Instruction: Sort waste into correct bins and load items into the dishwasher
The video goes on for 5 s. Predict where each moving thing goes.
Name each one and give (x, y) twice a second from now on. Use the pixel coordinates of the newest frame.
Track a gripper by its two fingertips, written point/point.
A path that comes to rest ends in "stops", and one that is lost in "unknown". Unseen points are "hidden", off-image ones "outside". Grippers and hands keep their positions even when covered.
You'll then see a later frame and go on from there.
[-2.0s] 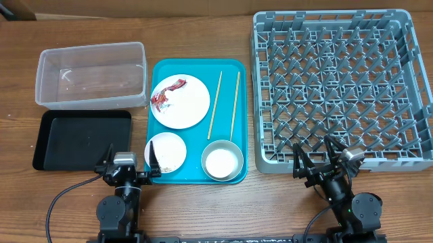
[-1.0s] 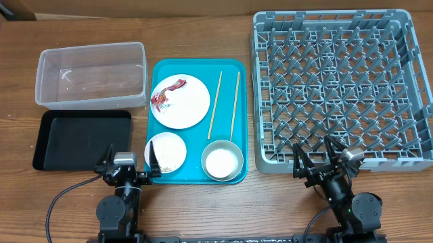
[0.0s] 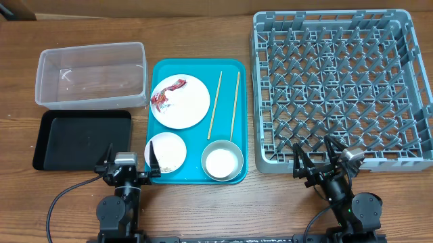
white cup: (221, 163) (221, 163) (221, 163) (221, 163) (221, 163) (221, 162) (221, 150) (221, 117) (216, 107) (216, 107) (250, 116)
robot's left gripper: (112, 143)/(150, 142) (134, 134)/(171, 145) (142, 121)/(178, 139) (157, 103)/(186, 108) (184, 121)/(210, 125) (197, 148)/(215, 153) (207, 157)/(207, 157) (201, 113)/(201, 113) (202, 107)/(202, 107) stops
robot's right gripper: (295, 144)/(324, 135) (292, 146)/(320, 136) (310, 146)/(343, 133) (296, 110)/(329, 110) (283, 112)/(312, 112) (283, 121)/(313, 122) (283, 120)/(313, 121) (277, 108)/(300, 104) (231, 121)/(237, 102) (219, 117)/(223, 100) (225, 111)/(230, 100)

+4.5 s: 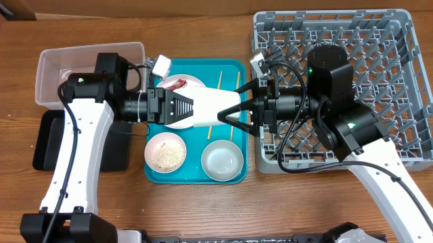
white cup: (216, 107) (250, 116) (284, 125) (280, 140) (276, 145) stops
crumpled white napkin: (183, 103) (183, 103) (183, 103) (183, 103) (183, 103) (183, 103) hidden (150, 66) (128, 81) (112, 90) (112, 90)
robot's left gripper: (202, 107)/(202, 107) (202, 108)/(202, 107) (198, 114)/(204, 112) (196, 114)/(204, 112) (191, 114)/(201, 113) (175, 102)/(200, 104) (186, 110)/(191, 110) (175, 81)/(175, 81) (110, 87)/(137, 78) (159, 72)/(187, 76) (164, 92)/(179, 95)
robot's right gripper: (219, 117)/(223, 100) (225, 111)/(230, 100) (292, 122)/(311, 127) (277, 141)/(303, 147) (270, 111)/(306, 122) (291, 98)/(328, 110) (290, 103)/(327, 115) (290, 104)/(327, 116) (291, 106)/(328, 118) (291, 109)/(329, 121) (292, 111)/(329, 122)

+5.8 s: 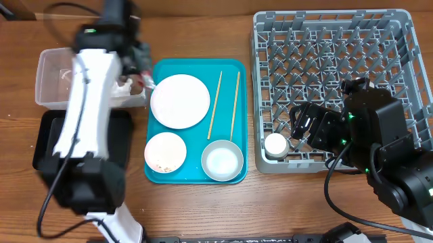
red wrapper: (144, 78) (125, 74) stops
pale pink bowl: (165, 153) (165, 153) (165, 153) (165, 153) (165, 153) (165, 150) (151, 139) (123, 128) (105, 121) (103, 121) (119, 125)
white rice: (166, 157) (166, 157) (166, 157) (166, 157) (166, 157) (166, 154) (152, 149) (125, 147) (105, 146) (100, 144) (99, 143)
robot's left gripper: (134, 65)/(134, 65) (110, 86)/(130, 80) (94, 74)/(120, 69) (127, 117)/(152, 117) (172, 147)/(187, 145) (185, 151)/(185, 151) (164, 122)/(164, 122) (118, 116)/(118, 116) (102, 115)/(102, 115) (97, 118)/(97, 117) (105, 118)/(105, 118)

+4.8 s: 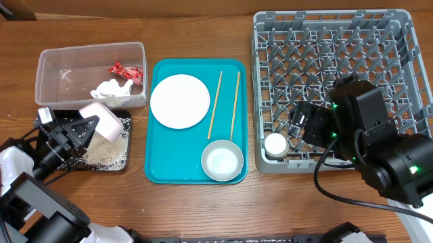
pale pink bowl: (101, 122) (138, 130) (164, 141) (173, 147) stops
robot's left gripper: (98, 117)/(98, 117) (133, 123)/(133, 123) (192, 148)/(192, 148) (176, 140)/(192, 142) (159, 106)/(200, 113) (152, 112)/(197, 121) (122, 84)/(168, 94) (117, 126)/(159, 132) (121, 140)/(158, 142) stops
robot's right gripper: (291, 113)/(330, 125) (291, 113)/(330, 125) (291, 113)/(330, 125) (291, 112)/(329, 124) (291, 113)/(330, 125) (291, 113)/(330, 125) (291, 113)/(330, 125) (291, 113)/(330, 125) (291, 113)/(330, 125) (291, 113)/(330, 125) (290, 144)/(330, 154)

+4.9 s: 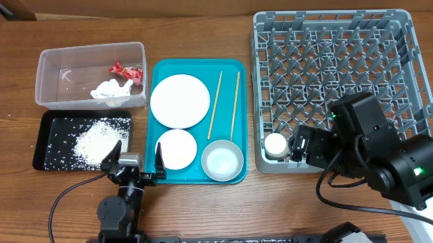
wooden chopstick: (214, 105) (214, 105) (214, 105) (214, 105) (217, 105) (222, 104) (240, 92) (269, 70) hidden hidden hidden
robot's right gripper: (291, 143)/(330, 154) (275, 110)/(311, 121) (222, 103)/(256, 103) (212, 109)/(227, 109) (212, 115)/(224, 115) (220, 118)/(222, 118) (234, 93)/(234, 93) (270, 88)/(270, 88) (251, 96)/(267, 94) (224, 111)/(239, 111) (231, 118)/(231, 118)

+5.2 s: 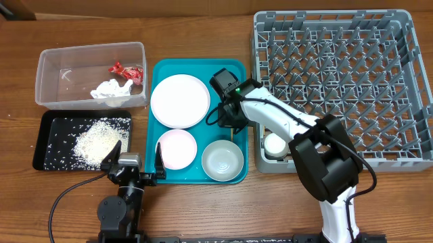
wooden chopstick: (233, 106) (265, 49) (265, 91) hidden (262, 100) (262, 103) hidden hidden (262, 103) hidden hidden
grey bowl: (222, 161) (222, 161) (222, 161) (222, 161) (222, 161) (223, 161) (251, 120) (289, 86) (313, 77) (299, 79) (300, 74)
robot's right gripper: (233, 121)/(233, 121) (267, 71)/(267, 71) (261, 98)/(275, 97) (236, 118)/(251, 112) (238, 154)/(248, 148) (242, 157)/(243, 156) (249, 132)/(249, 132) (332, 83)/(332, 84) (327, 92)/(327, 92) (310, 91)/(310, 91) (314, 83)/(314, 83)

